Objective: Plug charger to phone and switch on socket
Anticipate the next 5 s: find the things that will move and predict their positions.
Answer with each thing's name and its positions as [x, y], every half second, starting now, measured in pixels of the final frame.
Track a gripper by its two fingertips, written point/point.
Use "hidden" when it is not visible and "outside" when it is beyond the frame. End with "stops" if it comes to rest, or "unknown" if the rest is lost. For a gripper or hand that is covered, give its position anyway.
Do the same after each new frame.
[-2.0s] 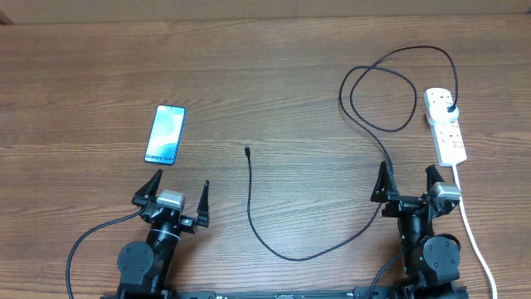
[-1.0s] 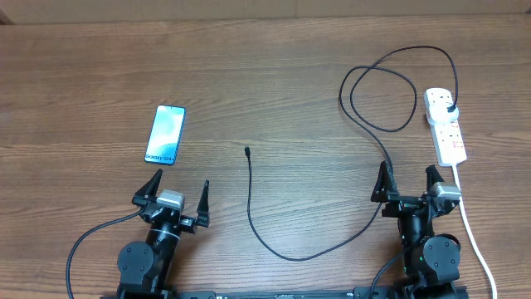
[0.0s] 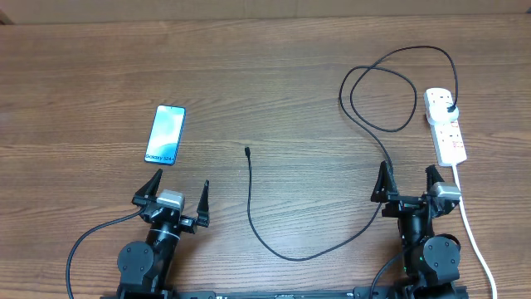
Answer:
robot's left gripper: [162, 171]/[206, 182] [162, 171]/[206, 182] [162, 171]/[206, 181] [162, 171]/[206, 182] [159, 171]/[203, 180] [153, 169]/[200, 178] [147, 151]/[197, 161] [147, 136]/[196, 146] [157, 126]/[203, 135] [176, 137]/[217, 143] [177, 138]/[216, 143]

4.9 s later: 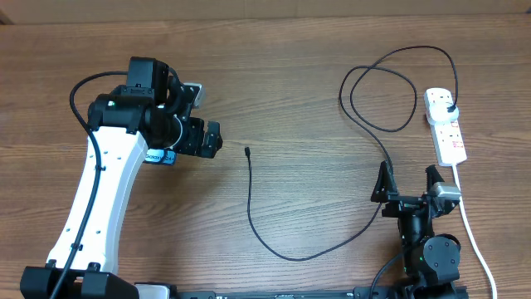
blue-screen smartphone: [165, 135] [165, 135] [165, 135] [165, 135] [165, 135] [165, 135] [165, 135] [171, 138] [185, 145] [200, 149] [204, 151]
robot's left gripper: [180, 140]/[219, 144] [141, 130]/[183, 129] [132, 132]/[174, 131] [143, 134]/[180, 136] [146, 130]/[182, 134] [148, 125]/[183, 129] [151, 128]/[185, 132] [154, 135]/[187, 135] [179, 151]/[213, 149] [187, 146]/[220, 138] [190, 153]/[221, 147]

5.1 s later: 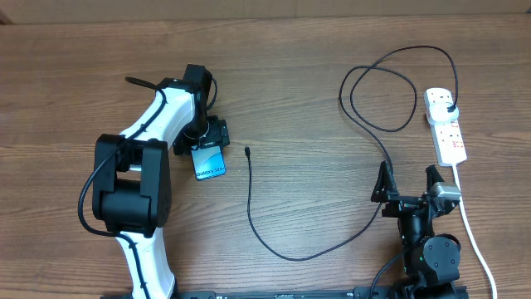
blue-screen smartphone: [205, 151] [205, 151] [204, 152] [211, 145] [228, 142] [249, 138] [255, 136] [264, 128] [273, 120] [276, 116] [276, 114]
robot's left gripper: [190, 153]/[221, 146] [189, 152]/[219, 143] [191, 153]/[217, 145] [193, 140]/[220, 132] [218, 144]/[242, 128] [240, 143]/[259, 121] [247, 141]/[265, 118] [256, 140]/[270, 113] [269, 133]/[277, 102] [271, 129]/[277, 97] [271, 128]/[277, 96]

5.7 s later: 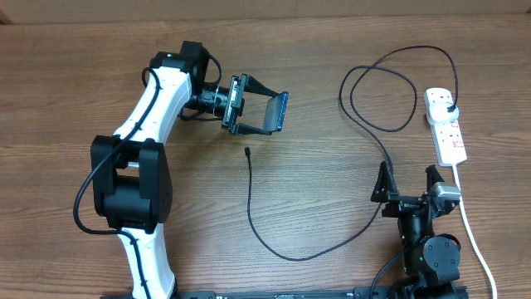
blue-screen smartphone: [275, 112] [264, 125] [241, 135] [230, 140] [234, 141] [238, 142] [240, 143] [240, 144] [242, 143] [246, 141] [249, 139]
robot's left gripper: [271, 128]/[277, 96] [260, 138]/[269, 109] [223, 147]/[237, 123] [217, 149]/[233, 126] [224, 150]/[241, 127] [228, 151]/[245, 129] [228, 152]/[245, 129] [228, 152]/[245, 129] [231, 152]/[248, 129] [236, 152]/[252, 128] [241, 151]/[257, 126]
robot's right gripper: [386, 163]/[428, 167] [386, 163]/[428, 167] [386, 163]/[428, 167] [386, 162]/[429, 166] [373, 165]/[415, 161] [381, 144]/[430, 138] [360, 131]/[407, 123] [345, 120]/[382, 123] [304, 125]/[334, 138] [290, 134]/[317, 145] [276, 138]/[301, 148]

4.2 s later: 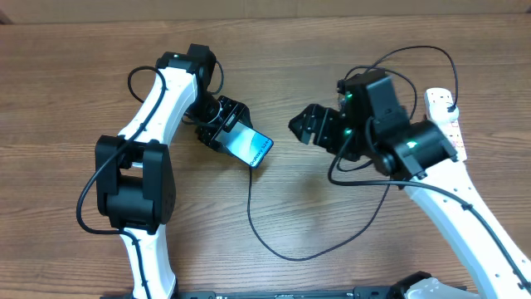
blue-screen smartphone: [244, 142] [248, 140] [249, 139] [250, 139] [251, 140] [251, 140] [251, 140] [254, 141] [257, 144] [278, 123] [290, 78]
robot's left gripper: [234, 152]/[250, 128] [239, 151]/[255, 127] [242, 151]/[257, 126] [244, 151]/[259, 126] [246, 152]/[261, 127] [247, 152]/[261, 126] [247, 152]/[261, 126] [247, 151]/[261, 126] [245, 154]/[263, 124] [249, 135]/[266, 101] [261, 100]/[266, 70]
robot's right gripper: [292, 126]/[322, 138] [285, 134]/[312, 144] [272, 140]/[295, 149] [262, 142]/[282, 149] [257, 138]/[274, 145] [258, 142]/[272, 147] [261, 141]/[268, 144] [261, 141]/[263, 142] [262, 142]/[263, 142] [285, 127]/[285, 127] [299, 80]/[299, 80]

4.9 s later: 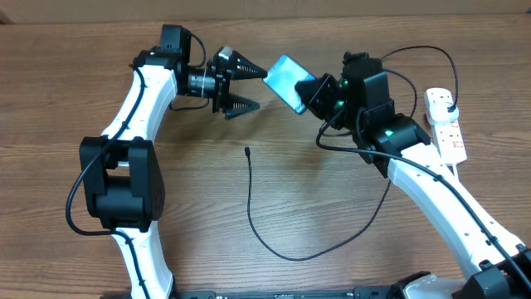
blue-screen smartphone: [290, 83] [290, 58] [285, 52] [287, 47] [285, 45] [284, 45] [282, 48] [260, 61] [228, 106] [213, 103] [198, 100]
robot's left gripper: [259, 104]/[266, 73] [263, 78]/[265, 50] [279, 50]/[282, 24] [286, 41]/[286, 32] [288, 40]/[289, 36] [289, 38]/[289, 37] [288, 40]/[289, 40] [263, 53]/[263, 53] [234, 100]/[234, 100] [200, 92]/[200, 92] [200, 93]/[200, 92]
robot's right gripper: [300, 87]/[300, 87] [298, 65]/[298, 65] [291, 60]/[291, 60] [291, 55]/[291, 55] [291, 53]/[291, 53] [291, 53]/[291, 53] [290, 52]/[289, 64] [289, 77]/[296, 95] [282, 118]/[301, 126] [254, 148]/[267, 151] [248, 158]/[261, 161]

